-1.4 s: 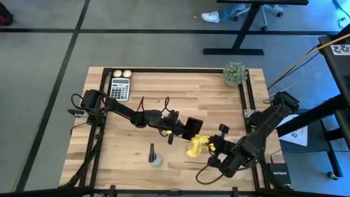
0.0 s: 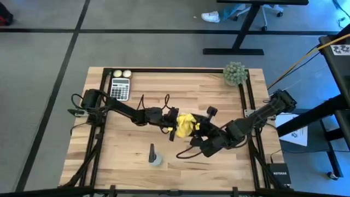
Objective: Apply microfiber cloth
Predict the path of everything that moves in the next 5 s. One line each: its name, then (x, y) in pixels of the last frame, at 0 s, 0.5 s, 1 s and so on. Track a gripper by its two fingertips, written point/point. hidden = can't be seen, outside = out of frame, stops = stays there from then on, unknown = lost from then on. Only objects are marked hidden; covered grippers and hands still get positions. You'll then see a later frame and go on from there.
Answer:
black smartphone: hidden hidden hidden (192, 132) (192, 132) (192, 133) (192, 134) (196, 133) (215, 132) (214, 131) (211, 127)
yellow microfiber cloth: (185, 125) (196, 134) (207, 143) (218, 152) (218, 160) (218, 166) stops
left gripper: (189, 125)/(189, 127) (190, 128)/(189, 130) (190, 130)/(190, 132) (191, 132)/(190, 135) stops
right gripper: (186, 125)/(188, 123) (197, 133)/(198, 130) (208, 140)/(209, 138) (218, 147)/(219, 145) (213, 149)/(215, 141) (203, 149)/(206, 137) (188, 143)/(190, 134) (194, 136)/(195, 132) (212, 135)/(213, 132) stops

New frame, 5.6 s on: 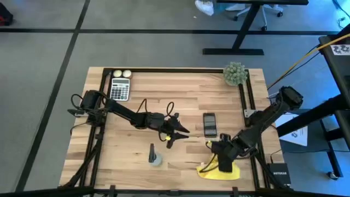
black smartphone: (210, 125) (210, 125) (210, 125) (207, 127) (204, 128) (205, 128) (205, 129) (204, 130) (200, 134) (197, 137) (197, 136)
yellow microfiber cloth: (219, 166) (219, 167) (213, 133) (205, 130) (202, 132) (202, 132) (203, 132) (203, 134) (199, 139) stops
left gripper: (190, 132)/(189, 137) (190, 132)/(189, 137) (190, 132)/(189, 136) (190, 131)/(189, 136) (190, 130)/(189, 135) (190, 130)/(189, 135) (190, 130)/(189, 135) (191, 130)/(190, 135) (196, 129)/(195, 135) (200, 128)/(197, 135) (199, 127)/(197, 134)
right gripper: (208, 145)/(212, 140) (210, 158)/(212, 155) (211, 130)/(212, 128) (205, 128)/(206, 126) (201, 130)/(203, 128) (202, 129)/(204, 127) (203, 129)/(205, 127) (203, 131)/(205, 128) (199, 136)/(201, 133) stops

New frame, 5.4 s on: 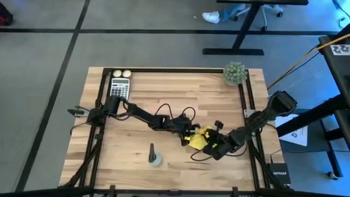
yellow microfiber cloth: (201, 139) (203, 150) (199, 146) (199, 147) (196, 143) (196, 140) (197, 142) (200, 154) (193, 141) (204, 156) (219, 155)
right gripper: (201, 136)/(202, 134) (203, 145)/(204, 143) (199, 142)/(200, 140) (198, 143)/(200, 141) (195, 140)/(196, 138) (195, 137)/(197, 135) (197, 139)/(199, 136) (198, 150)/(200, 147) (192, 138)/(194, 136) (199, 149)/(200, 146) (209, 147)/(212, 142)

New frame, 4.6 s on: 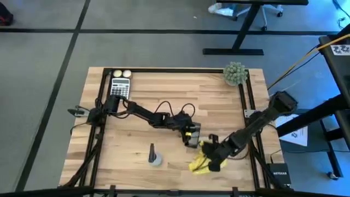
yellow microfiber cloth: (207, 160) (221, 154) stops
left gripper: (198, 125)/(195, 131) (197, 129)/(194, 136) (196, 132)/(194, 137) (195, 135)/(194, 138) (195, 135)/(194, 138) (195, 134)/(194, 137) (194, 134)/(192, 137) (191, 133)/(189, 139) (190, 133)/(189, 140) (187, 127)/(187, 134) (176, 116)/(176, 120)
right gripper: (201, 152)/(202, 149) (212, 146)/(215, 140) (208, 144)/(211, 137) (203, 143)/(206, 134) (196, 142)/(199, 133) (195, 139)/(197, 132) (194, 137)/(196, 131) (194, 137)/(196, 131) (192, 140)/(194, 134) (199, 142)/(200, 132) (203, 127)/(203, 117)

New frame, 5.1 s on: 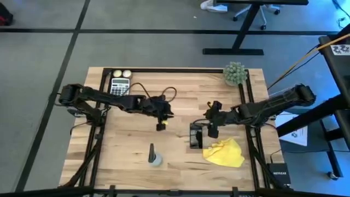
left gripper: (174, 114)/(173, 117) (161, 109)/(160, 112) (148, 105)/(147, 106) (143, 109)/(143, 110) (139, 112)/(139, 113) (135, 116)/(135, 117) stops
right gripper: (204, 124)/(203, 114) (211, 116)/(211, 111) (218, 109)/(218, 107) (217, 111)/(217, 109) (217, 113)/(217, 111) (216, 115)/(216, 113) (215, 115)/(215, 113) stops

